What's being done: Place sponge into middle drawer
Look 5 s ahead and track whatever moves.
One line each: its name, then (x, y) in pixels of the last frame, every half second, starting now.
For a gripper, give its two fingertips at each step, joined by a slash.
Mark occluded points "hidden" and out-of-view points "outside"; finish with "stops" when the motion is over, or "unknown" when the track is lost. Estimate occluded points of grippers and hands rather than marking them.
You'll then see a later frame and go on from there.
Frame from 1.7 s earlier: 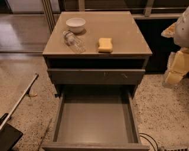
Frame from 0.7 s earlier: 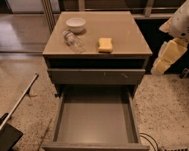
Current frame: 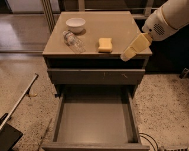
robot gripper: (124, 59)/(125, 54) (123, 57)/(124, 53) (118, 56)/(119, 51) (110, 54)/(112, 50) (102, 52)/(103, 48) (98, 52)/(100, 46) (94, 51)/(97, 44) (92, 49)/(96, 43) (93, 49)/(97, 42) (95, 49)/(100, 42) (97, 49)/(102, 42)

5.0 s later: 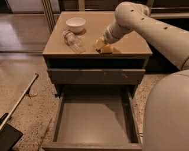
yellow sponge: (105, 46) (109, 53) (112, 59) (113, 69) (107, 87) (103, 101) (99, 105) (94, 111) (87, 120) (87, 124) (88, 127)
robot gripper: (97, 49)/(102, 42) (101, 55)/(105, 48) (105, 61)/(108, 55) (106, 71)/(108, 65) (101, 89)/(104, 82) (96, 102)/(100, 95) (93, 107)/(96, 100) (88, 113)/(91, 106) (82, 122)/(85, 115) (82, 126)/(85, 119) (84, 129)/(86, 122)

